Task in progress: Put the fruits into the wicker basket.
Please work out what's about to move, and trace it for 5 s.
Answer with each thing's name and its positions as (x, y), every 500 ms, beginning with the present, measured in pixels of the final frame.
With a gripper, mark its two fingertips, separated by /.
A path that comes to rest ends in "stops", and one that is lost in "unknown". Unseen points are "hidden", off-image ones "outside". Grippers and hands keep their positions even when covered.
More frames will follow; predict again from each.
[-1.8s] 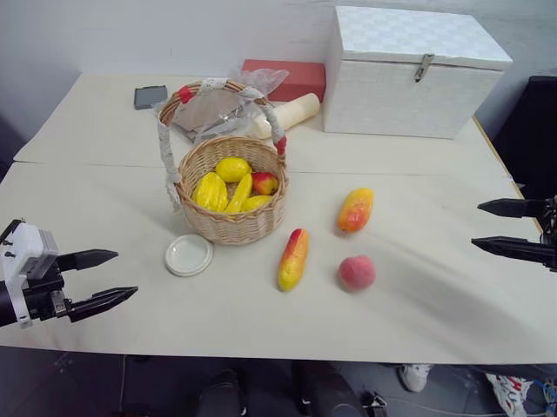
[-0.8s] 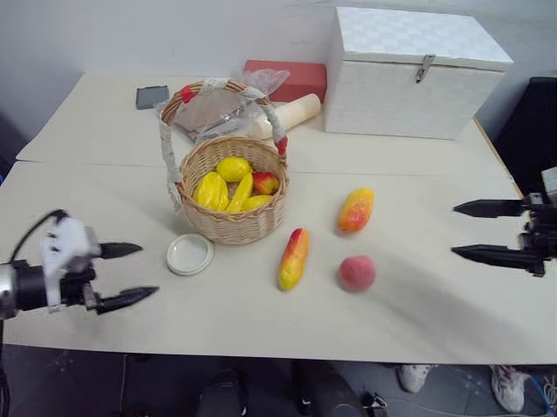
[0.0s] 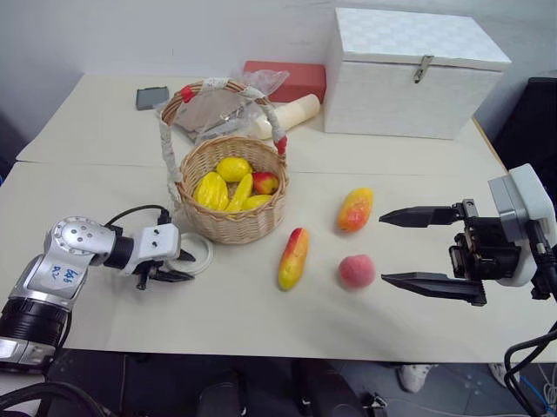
white round lid: (189, 255) (159, 261) (74, 255) (50, 254) (47, 255) (47, 255) (47, 255) (45, 257) (46, 257) (53, 253) (52, 254)
long red-yellow mango: (292, 260) (290, 260) (292, 260) (292, 260) (292, 260) (292, 260) (270, 234) (236, 191) (236, 186) (240, 189) (240, 189)
left gripper: (196, 260)/(194, 277) (164, 274)/(165, 279) (91, 265)/(92, 269) (119, 236)/(127, 260) (172, 228)/(176, 272) (199, 241)/(193, 292) (187, 222)/(187, 271) (171, 198)/(178, 244) (189, 194)/(194, 241) (222, 199)/(219, 248) (238, 213)/(230, 261)
right gripper: (379, 219)/(380, 276) (368, 208)/(370, 267) (356, 200)/(359, 258) (352, 204)/(353, 261) (329, 222)/(333, 273) (288, 244)/(301, 282) (267, 219)/(271, 250) (244, 163)/(239, 202) (290, 160)/(285, 204) (416, 222)/(410, 264) (393, 246)/(384, 284)

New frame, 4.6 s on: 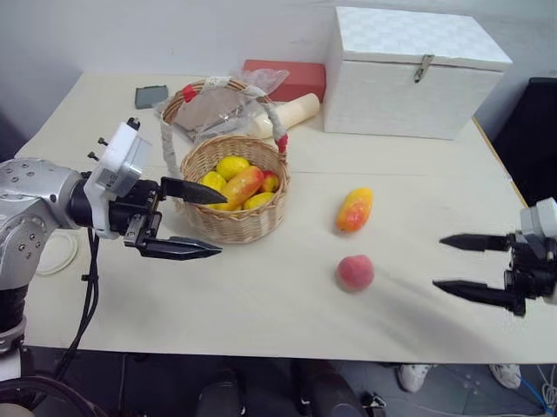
white round lid: (52, 254) (52, 254) (52, 254) (52, 253) (51, 252) (46, 255) (38, 261) (35, 263) (30, 267) stops
long red-yellow mango: (239, 189) (240, 189) (240, 189) (239, 188) (237, 187) (231, 187) (223, 188) stops
pink peach: (356, 272) (356, 272) (354, 268) (313, 241) (271, 214) (241, 198) (233, 199) (231, 199) stops
plump orange mango: (355, 210) (355, 210) (355, 210) (355, 210) (355, 209) (351, 207) (341, 205) (331, 195) (261, 169) (209, 161) (198, 166)
wicker basket: (230, 175) (230, 175) (230, 175) (229, 174) (229, 173) (224, 174) (217, 175) (213, 176) stops
left gripper: (228, 201)/(223, 250) (240, 215)/(232, 264) (241, 214)/(234, 264) (227, 201)/(226, 250) (214, 189)/(217, 235) (211, 182)/(218, 227) (221, 185)/(228, 230) (215, 183)/(224, 228) (194, 177)/(207, 219) (187, 174)/(203, 216) (190, 168)/(207, 210)
right gripper: (439, 241)/(432, 282) (382, 248)/(372, 285) (355, 253)/(346, 279) (359, 224)/(347, 252) (364, 196)/(347, 226) (369, 187)/(348, 207) (359, 198)/(341, 201) (334, 191)/(325, 193) (268, 165)/(256, 171) (244, 136)/(222, 149) (250, 124)/(227, 140)

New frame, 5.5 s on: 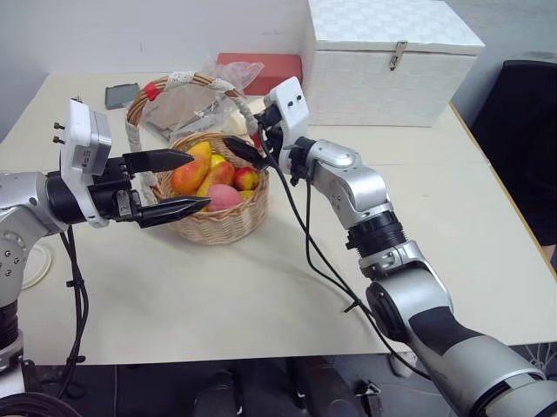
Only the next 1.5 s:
white round lid: (25, 267) (30, 265) (36, 261) (43, 258)
long red-yellow mango: (215, 187) (277, 188) (357, 190) (437, 192)
pink peach: (224, 200) (276, 202) (341, 205) (407, 208)
plump orange mango: (191, 169) (260, 168) (347, 166) (434, 165)
wicker basket: (205, 175) (273, 176) (358, 177) (444, 178)
left gripper: (195, 158)/(211, 200) (213, 158)/(227, 199) (237, 156)/(249, 198) (262, 155)/(271, 196)
right gripper: (242, 123)/(223, 139) (322, 141)/(303, 150) (420, 160)/(396, 164) (518, 178)/(489, 177)

